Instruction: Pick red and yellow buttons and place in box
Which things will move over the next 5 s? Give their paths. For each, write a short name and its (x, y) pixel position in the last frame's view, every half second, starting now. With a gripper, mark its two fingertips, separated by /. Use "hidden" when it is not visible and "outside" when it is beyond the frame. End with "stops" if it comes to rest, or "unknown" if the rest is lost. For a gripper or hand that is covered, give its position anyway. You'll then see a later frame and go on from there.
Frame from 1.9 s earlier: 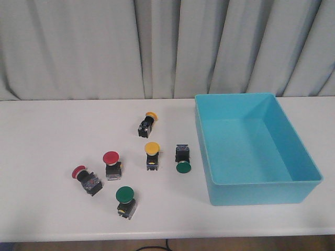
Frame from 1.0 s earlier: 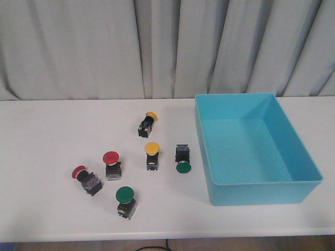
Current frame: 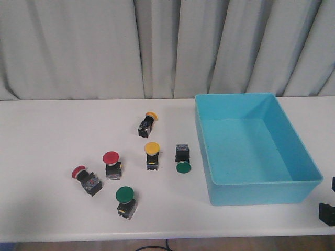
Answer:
red push button: (113, 165) (113, 165) (113, 165) (113, 165) (113, 165) (111, 155) (110, 145) (94, 148) (152, 175) (160, 178) (163, 179)
robot's left gripper: outside outside (23, 149)/(50, 162) (99, 145)/(119, 156) (115, 160)/(134, 165) (119, 163)/(130, 165) (114, 140)/(125, 144) (94, 140)/(105, 150) (156, 170)/(159, 189) (170, 170)/(168, 193) (171, 176)/(169, 199)
robot's right gripper: outside (325, 188)/outside (325, 188)/outside (325, 188)/outside (325, 188)/outside (325, 188)/outside (325, 188)/outside (317, 190)/outside (267, 182)/(284, 171) (199, 192)/(205, 160) (166, 195)/(165, 163)

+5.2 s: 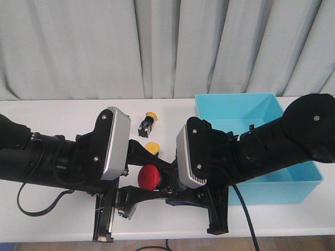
red push button: (163, 179) (163, 182) (191, 174) (224, 165) (256, 155) (258, 161) (257, 167) stops
robot's left gripper: (171, 176)/(169, 199) (172, 170)/(169, 205) (151, 158)/(152, 197) (138, 164)/(142, 197) (138, 164)/(141, 197) (138, 165)/(141, 197) (138, 165)/(141, 197) (138, 165)/(141, 197) (143, 141)/(161, 153) (144, 143)/(163, 150) (155, 154)/(174, 158)
robot's right gripper: (166, 195)/(165, 171) (166, 196)/(165, 174) (190, 190)/(191, 171) (269, 159)/(285, 156) (259, 169)/(273, 167) (256, 174)/(270, 172) (255, 168)/(271, 166) (249, 136)/(266, 132) (270, 155)/(287, 150) (269, 151)/(286, 146) (269, 150)/(286, 145)

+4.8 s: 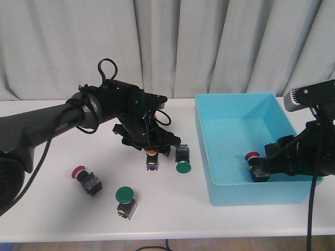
yellow push button: (152, 156) (151, 156) (128, 140) (105, 124) (98, 137) (137, 166) (148, 174) (148, 178) (149, 182) (154, 176) (163, 166)
robot's left gripper: (155, 149)/(174, 155) (158, 153)/(171, 156) (159, 143)/(171, 147) (125, 111)/(138, 116) (85, 127)/(98, 135) (147, 166)/(148, 187) (151, 168)/(149, 191) (153, 173)/(148, 197) (153, 176)/(147, 201) (154, 174)/(147, 203) (141, 153)/(138, 191)
robot's right gripper: (269, 150)/(286, 145) (269, 150)/(286, 145) (268, 149)/(286, 144) (268, 148)/(286, 143) (267, 153)/(284, 148) (229, 191)/(243, 181) (190, 184)/(195, 151) (162, 192)/(160, 157) (143, 196)/(142, 167) (143, 191)/(143, 173) (152, 185)/(152, 167)

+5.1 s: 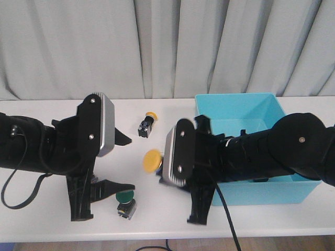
yellow push button: (165, 164) (227, 141) (233, 145) (229, 158) stops
robot's left gripper: (133, 149)/(133, 185) (119, 150)/(124, 182) (119, 150)/(124, 183) (119, 151)/(124, 183) (119, 151)/(125, 183) (116, 158)/(127, 185) (116, 158)/(127, 185) (120, 167)/(123, 175) (122, 170)/(122, 170) (122, 169)/(122, 169) (30, 98)/(30, 98)
robot's right gripper: (160, 177)/(162, 161) (233, 147)/(243, 144) (227, 154)/(237, 153) (224, 165)/(235, 163) (230, 140)/(245, 138) (279, 165)/(298, 160) (303, 195)/(325, 188) (313, 191)/(316, 190) (315, 197)/(315, 197) stops

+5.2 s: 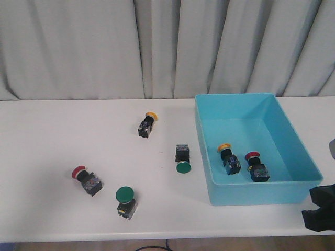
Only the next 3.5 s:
robot's right gripper: (315, 197)/(315, 197) (315, 197)/(315, 197) (315, 197)/(315, 197) (315, 197)/(315, 197) (317, 197)/(317, 197) outside outside outside

